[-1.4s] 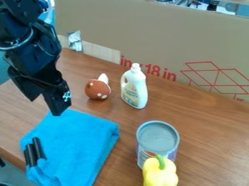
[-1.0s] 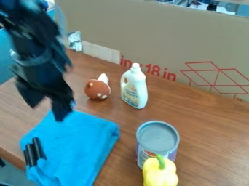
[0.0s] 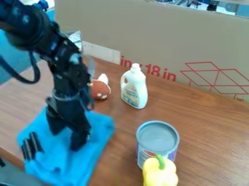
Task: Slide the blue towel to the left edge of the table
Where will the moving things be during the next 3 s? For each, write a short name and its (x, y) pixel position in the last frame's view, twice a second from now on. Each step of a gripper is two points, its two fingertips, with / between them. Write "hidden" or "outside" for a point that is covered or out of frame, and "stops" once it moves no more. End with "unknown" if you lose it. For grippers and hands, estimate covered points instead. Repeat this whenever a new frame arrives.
blue towel: (65, 143) (38, 107) (22, 95) (16, 103) (10, 112) (8, 115) (8, 115)
brown and white toy mushroom: (98, 88) (95, 83) stops
black robot gripper: (55, 134)/(75, 150) (27, 99)/(44, 110) (11, 90)/(28, 98) (6, 95)/(21, 104) (2, 101)/(14, 110) (2, 105)/(18, 116) (5, 106)/(24, 118)

